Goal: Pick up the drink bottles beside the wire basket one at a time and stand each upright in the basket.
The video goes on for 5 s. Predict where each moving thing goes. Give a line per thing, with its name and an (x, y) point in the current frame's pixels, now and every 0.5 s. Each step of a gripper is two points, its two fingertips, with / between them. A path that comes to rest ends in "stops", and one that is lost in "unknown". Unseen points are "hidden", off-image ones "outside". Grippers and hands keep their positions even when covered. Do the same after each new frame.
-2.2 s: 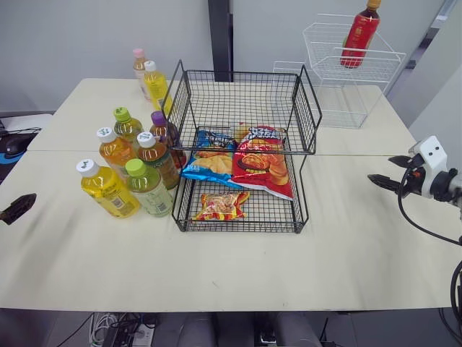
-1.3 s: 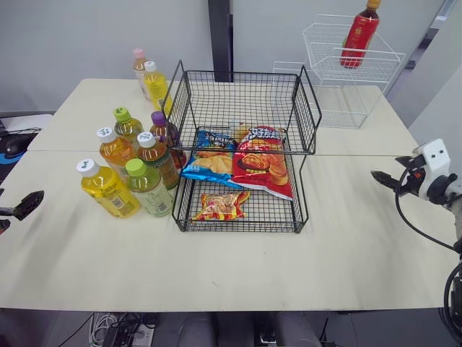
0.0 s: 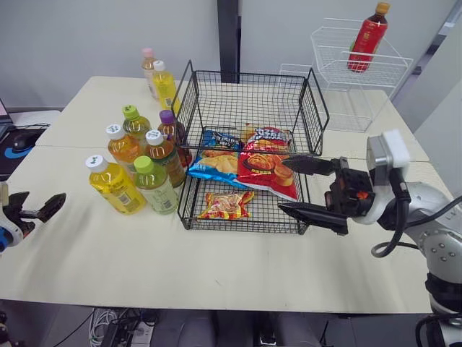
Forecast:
yellow drink bottle with white cap: (116, 187) (116, 187) (116, 187) (116, 187) (113, 188) (99, 163) (94, 49) (231, 26) (263, 58) (282, 77) (278, 77)
left gripper: (30, 192)/(66, 194) (54, 176)/(90, 181) (79, 160)/(114, 168) (98, 151)/(131, 159) (103, 152)/(128, 158) (86, 121)/(103, 126) (25, 0)/(51, 0) outside outside (286, 19)/(311, 34) (221, 5)/(254, 12)
right gripper: (282, 162)/(277, 205) (271, 153)/(268, 200) (260, 144)/(259, 194) (254, 139)/(253, 191) (254, 139)/(253, 190) (257, 132)/(252, 182) (280, 104)/(258, 149) (323, 82)/(278, 120) (332, 88)/(284, 120) (336, 91)/(286, 119) (315, 87)/(271, 121)

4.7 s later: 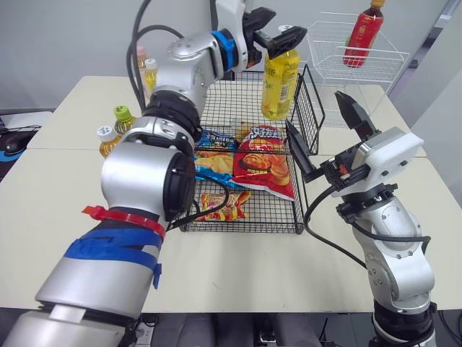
yellow drink bottle with white cap: (280, 77) (276, 77) (279, 77) (288, 81) (289, 79) (286, 78) (287, 78) (290, 78) (293, 78) (290, 77) (287, 76)
orange drink bottle with white cap: (121, 156) (121, 158) (124, 157) (134, 153) (133, 154) (128, 155) (124, 149) (103, 122) (115, 54) (194, 29) (243, 62)
bright green bottle with green cap: (134, 134) (133, 136) (137, 135) (147, 133) (146, 133) (142, 134) (142, 133) (143, 132) (146, 131) (142, 131) hidden
pale green tea bottle with green cap: hidden (149, 189) (152, 188) (160, 184) (159, 184) (156, 187) (156, 186) (158, 186) (160, 184) (157, 185) (154, 186)
brown tea bottle with white cap and green label: hidden (157, 162) (161, 161) (170, 158) (169, 159) (165, 160) (166, 160) (167, 159) (170, 158) (166, 158) (163, 159)
left gripper: (276, 12)/(307, 30) (184, 0)/(219, 0) (16, 85)/(66, 92) (16, 178)/(61, 177) (58, 136)/(98, 139) (112, 117)/(142, 125) (114, 117)/(136, 122) (85, 83)/(106, 88) outside (230, 0)/(247, 0) (244, 14)/(262, 21)
right gripper: (335, 91)/(285, 119) (302, 85)/(261, 121) (247, 117)/(235, 165) (236, 130)/(231, 177) (239, 128)/(230, 174) (243, 126)/(231, 173) (244, 125)/(231, 171) (245, 122)/(231, 168) (258, 99)/(235, 144) (286, 78)/(249, 118) (301, 81)/(259, 116)

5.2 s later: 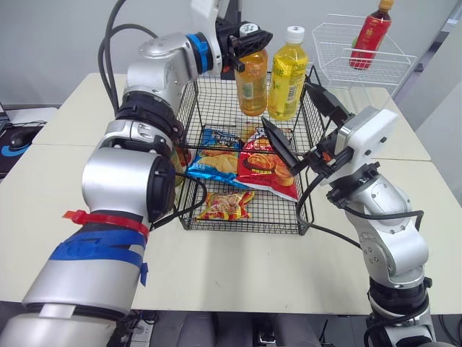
bright green bottle with green cap: hidden hidden (134, 135) (142, 134) (145, 133) (145, 132) (141, 132) (141, 132) (125, 113) (105, 88) (173, 51)
left gripper: (254, 24)/(273, 35) (248, 14)/(277, 28) (134, 0)/(170, 0) (22, 139)/(59, 140) (32, 170)/(69, 165) (61, 138)/(97, 137) (109, 108)/(141, 111) (128, 102)/(155, 107) (111, 78)/(135, 84) (87, 47)/(108, 54) (161, 13)/(181, 15)
right gripper: (304, 82)/(261, 116) (305, 85)/(263, 119) (278, 89)/(244, 126) (238, 123)/(224, 166) (233, 124)/(219, 166) (236, 119)/(220, 161) (242, 113)/(223, 155) (244, 110)/(224, 152) (245, 108)/(224, 150) (246, 106)/(224, 147) (254, 99)/(229, 138)

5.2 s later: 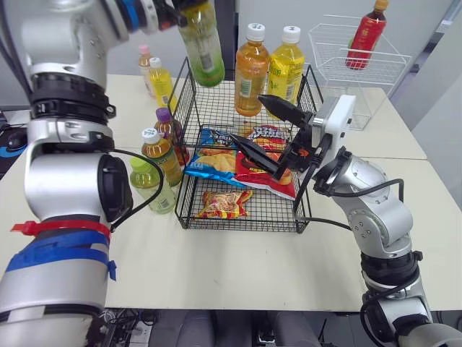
bright green bottle with green cap: (201, 36) (212, 59) (216, 69) (215, 71) (222, 72) (228, 72) stops
pale green tea bottle with green cap: (152, 186) (151, 186) (150, 187) (150, 187) (156, 185) (160, 183) (157, 185) (157, 186) (153, 185) (135, 169) (100, 95)
left gripper: (191, 0)/(211, 0) (206, 14)/(227, 23) (174, 8)/(202, 13) (72, 76)/(110, 77) (30, 159)/(70, 160) (63, 180)/(100, 184) (125, 152)/(159, 164) (144, 151)/(168, 161) (144, 152)/(162, 160) (124, 130)/(140, 137) (76, 38)/(95, 45)
right gripper: (258, 97)/(230, 134) (265, 95)/(235, 132) (268, 95)/(237, 132) (254, 120)/(239, 166) (238, 140)/(237, 191) (232, 142)/(232, 192) (236, 137)/(231, 188) (238, 135)/(232, 185) (239, 133)/(232, 183) (238, 128)/(230, 179) (242, 107)/(226, 157)

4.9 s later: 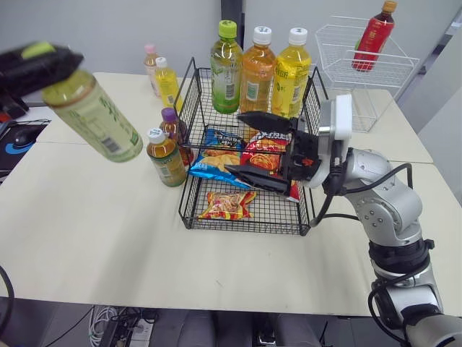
pale green tea bottle with green cap: (88, 108) (150, 40) (261, 80) (287, 99) stops
brown tea bottle with white cap and green label: (167, 158) (170, 157) (162, 160) (164, 160) (162, 160) (163, 160) (166, 159) (168, 158) (167, 159) (166, 160) (156, 156)
left gripper: (65, 47)/(83, 56) (119, 0)/(141, 0) (270, 23)/(284, 35) (308, 54)/(315, 72) (266, 25)/(282, 52) (214, 43)/(238, 69) (156, 93)/(187, 111) (98, 143)/(135, 153) (111, 143)/(145, 153) (143, 131)/(170, 143) (141, 123)/(164, 134)
right gripper: (237, 116)/(224, 166) (261, 73)/(232, 119) (304, 83)/(266, 121) (318, 95)/(276, 129) (312, 89)/(271, 124) (291, 96)/(257, 135) (259, 112)/(237, 156) (227, 129)/(218, 177) (229, 129)/(218, 175) (238, 124)/(223, 168) (244, 119)/(226, 162)

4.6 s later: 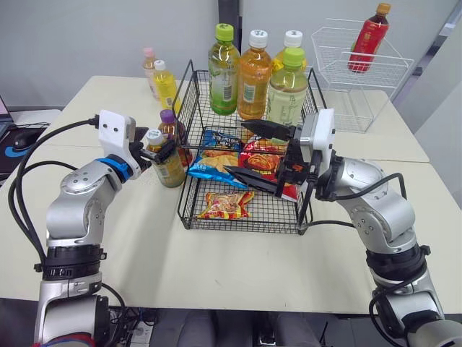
brown tea bottle with white cap and green label: (165, 160) (154, 155) (139, 125) (137, 23) (235, 80) (246, 91) (243, 93) (249, 95) (254, 96) (250, 94) (250, 94)
left gripper: (149, 128)/(175, 141) (139, 122)/(161, 132) (132, 117)/(149, 124) outside (232, 25)/(250, 42) (240, 40)/(258, 64) (158, 50)/(185, 69) (85, 143)/(121, 150) (84, 155)/(121, 159) (147, 116)/(177, 125) (165, 104)/(191, 114)
right gripper: (240, 123)/(224, 167) (244, 118)/(226, 161) (251, 107)/(230, 150) (269, 81)/(239, 128) (289, 79)/(250, 121) (295, 82)/(255, 121) (283, 87)/(248, 129) (241, 125)/(227, 174) (230, 136)/(219, 182) (245, 121)/(226, 164) (253, 121)/(231, 162)

